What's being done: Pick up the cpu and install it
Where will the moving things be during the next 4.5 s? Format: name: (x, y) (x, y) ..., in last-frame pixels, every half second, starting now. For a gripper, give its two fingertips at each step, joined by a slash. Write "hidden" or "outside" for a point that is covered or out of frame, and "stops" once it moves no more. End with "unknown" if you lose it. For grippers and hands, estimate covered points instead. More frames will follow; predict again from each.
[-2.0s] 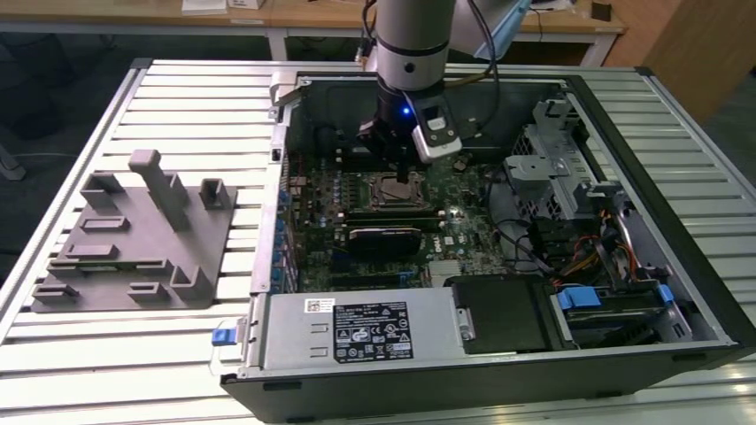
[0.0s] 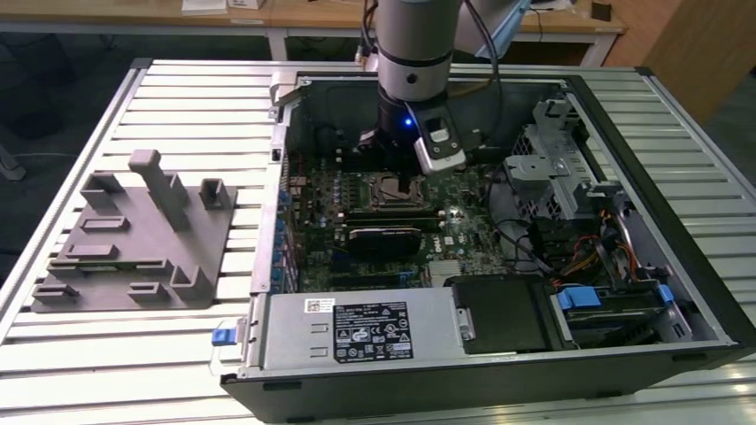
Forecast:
gripper: (403, 188)/(403, 188) (404, 191)/(403, 191) (404, 195)/(404, 195) (403, 197)/(403, 196) (398, 198)/(398, 198) (393, 198)/(393, 198) stops

